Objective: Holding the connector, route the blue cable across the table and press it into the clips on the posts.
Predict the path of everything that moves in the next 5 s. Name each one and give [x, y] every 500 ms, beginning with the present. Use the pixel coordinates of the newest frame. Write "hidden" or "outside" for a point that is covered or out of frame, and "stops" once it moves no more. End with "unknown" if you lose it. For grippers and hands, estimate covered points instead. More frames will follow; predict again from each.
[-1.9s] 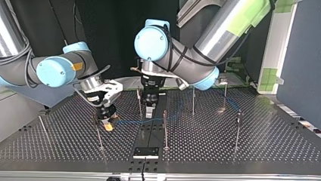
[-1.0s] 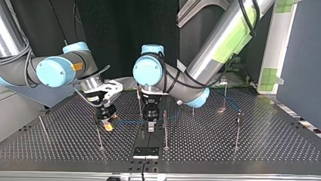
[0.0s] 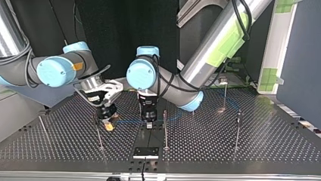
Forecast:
blue cable with connector: [180, 105] [180, 103] [179, 102] [179, 100] [178, 99] [177, 97] [177, 97] [176, 98] stops
robot's left gripper: [150, 127] [155, 118] [152, 110] [155, 103] [154, 90] [157, 74] [153, 81] [151, 85] [152, 92] [151, 100] [152, 103]
robot's right gripper: [114, 123] [116, 119] [119, 108] [118, 101] [118, 91] [122, 84] [118, 84] [116, 86] [113, 88] [108, 92] [103, 94]

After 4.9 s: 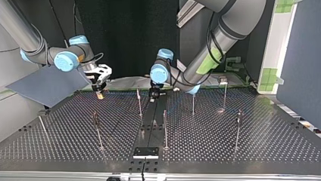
robot's left gripper: [152, 101] [151, 99] [150, 93] [146, 86] [131, 78] [128, 84] [127, 88] [126, 92] [125, 96] stops

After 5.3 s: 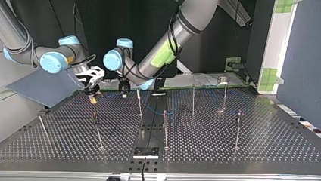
blue cable with connector: [172, 100] [170, 102] [166, 103] [163, 103] [161, 104] stops
robot's left gripper: [124, 97] [119, 99] [114, 104] [113, 108] [108, 119] [114, 126] [116, 125] [113, 120] [114, 113] [105, 110] [117, 115]
robot's right gripper: [97, 98] [91, 104] [81, 110] [75, 113] [70, 115] [70, 115] [66, 117] [66, 117] [67, 116] [68, 116] [71, 116]

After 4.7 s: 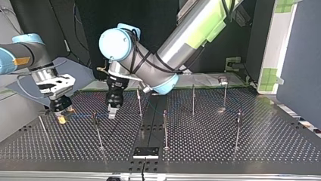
robot's left gripper: [111, 114] [121, 113] [133, 104] [139, 95] [146, 86] [157, 78] [173, 74] [184, 66] [191, 53] [193, 50] [193, 50]
robot's right gripper: [68, 116] [72, 115] stops

